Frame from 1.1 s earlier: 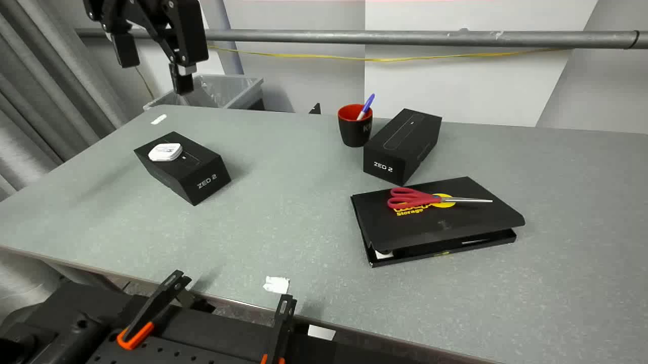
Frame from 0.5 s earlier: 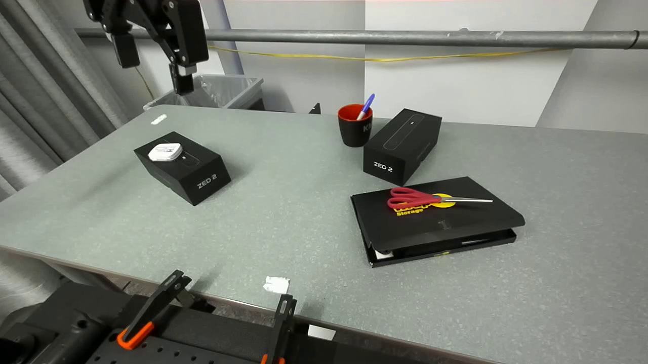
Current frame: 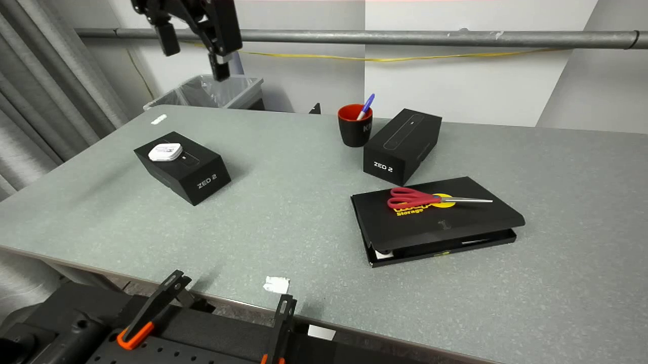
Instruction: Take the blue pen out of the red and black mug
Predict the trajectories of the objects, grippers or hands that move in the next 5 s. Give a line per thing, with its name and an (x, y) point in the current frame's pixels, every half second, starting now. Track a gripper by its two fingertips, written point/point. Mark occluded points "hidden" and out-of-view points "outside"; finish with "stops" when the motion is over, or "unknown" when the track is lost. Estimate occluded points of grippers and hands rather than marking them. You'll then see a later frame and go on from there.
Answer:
blue-capped pen: (361, 114) (361, 114) (361, 114) (361, 114) (361, 114) (361, 114) (361, 114) (361, 114) (360, 114) (358, 109) (345, 92)
gripper: (222, 77)/(176, 55) (313, 53)/(274, 32) (312, 53)/(273, 33) (352, 78)/(321, 60) (407, 73)/(379, 57) (402, 72)/(374, 56) (377, 80)/(354, 65) (376, 98)/(355, 85) (374, 106)/(362, 97) (373, 101)/(371, 99) (375, 69)/(373, 68)

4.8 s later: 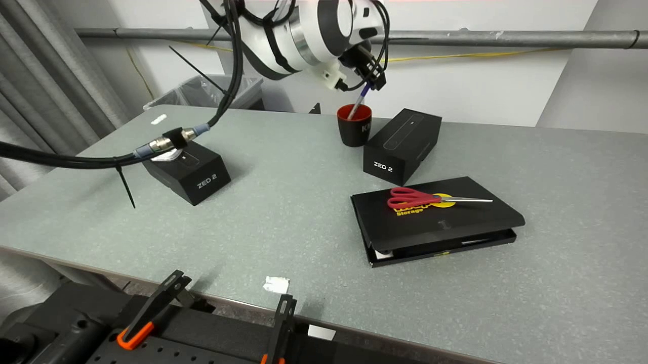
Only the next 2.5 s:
blue-capped pen: (358, 102) (325, 76) (291, 125) (287, 157) (298, 168) (301, 169)
gripper: (376, 89)/(374, 87) (344, 58)/(342, 56) (290, 113)/(287, 112) (305, 146)/(303, 145) (312, 143)/(303, 142) (321, 133)/(297, 129)

